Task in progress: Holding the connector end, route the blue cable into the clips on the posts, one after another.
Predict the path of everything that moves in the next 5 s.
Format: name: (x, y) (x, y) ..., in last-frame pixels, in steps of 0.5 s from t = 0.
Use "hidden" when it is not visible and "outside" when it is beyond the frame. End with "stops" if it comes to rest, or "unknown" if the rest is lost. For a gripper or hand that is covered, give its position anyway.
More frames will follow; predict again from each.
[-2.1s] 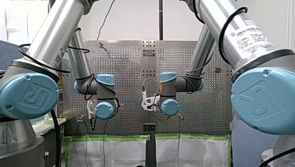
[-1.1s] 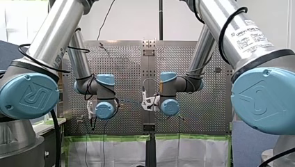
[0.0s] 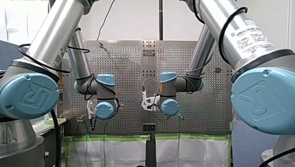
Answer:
robot's right gripper: (157, 99) (157, 99) (157, 99) (157, 99) (157, 99) (157, 99) (157, 109) (158, 112) (158, 112) (156, 107) (150, 92)

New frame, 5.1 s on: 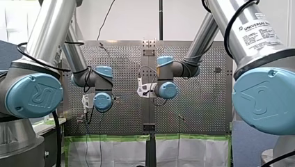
blue cable: (100, 128) (99, 122) (98, 116) (96, 111) (94, 109) (91, 109) (90, 108) (91, 107) (93, 107) (91, 107) (90, 107)
robot's left gripper: (110, 97) (109, 83) (105, 71) (102, 59) (98, 53) (93, 46) stops
robot's right gripper: (150, 89) (148, 76) (145, 74) (139, 67) (135, 57) (132, 53) (128, 43) (128, 44) (128, 42) (127, 46) (130, 47)

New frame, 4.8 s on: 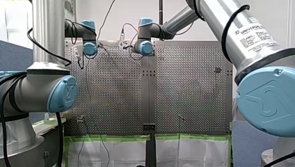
blue cable: (90, 107) (89, 107) (87, 109) (86, 110) (85, 110) (85, 110) (86, 109) (87, 109) (88, 108) (92, 107) (98, 105)
robot's left gripper: (94, 46) (95, 47) (94, 48) (94, 50) (96, 51) (93, 54) (93, 52) (94, 57) (92, 49) (95, 48) (95, 43)
robot's right gripper: (128, 46) (131, 48) (132, 49) (133, 47) (134, 49) (134, 50) stops

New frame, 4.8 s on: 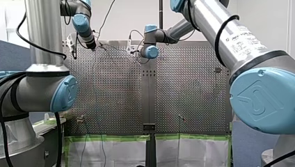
blue cable: (95, 106) (102, 105) (101, 105) (97, 106) (101, 105) (101, 105) (100, 105) stops
robot's left gripper: (94, 46) (99, 41) (99, 43) (98, 43) (98, 43) (100, 43) (107, 42) (110, 44) (112, 48) stops

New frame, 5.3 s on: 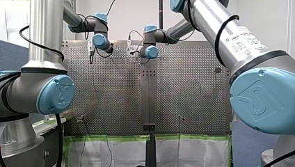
blue cable: (99, 106) (100, 106) (96, 106) (93, 104) (88, 99) (87, 93) (86, 84) (85, 76) (86, 70) (88, 65) (92, 60)
robot's left gripper: (112, 48) (111, 48) (112, 49) (117, 58) (120, 61) (126, 72) (128, 82) (134, 91) (138, 101) (144, 110) (148, 117)
robot's right gripper: (135, 52) (134, 52) (135, 53) (137, 63) (142, 72) (147, 77) (151, 90) (154, 97) (159, 106) (166, 117) (172, 122)

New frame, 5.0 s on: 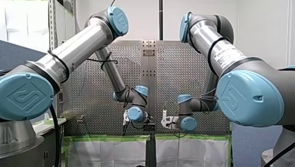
blue cable: (92, 60) (96, 60) (99, 61) (103, 62) (107, 64) (109, 65) (110, 68) (111, 69) (112, 70) (113, 72) (113, 73)
robot's left gripper: (149, 118) (156, 119) (158, 120) (161, 124) (165, 126) (169, 122) (169, 121) (170, 124) (174, 125) (176, 124) (176, 123)
robot's right gripper: (172, 122) (179, 127) (186, 126) (194, 127) (195, 126) (192, 125) (196, 123) (198, 122) (201, 122) (202, 127) (202, 126)

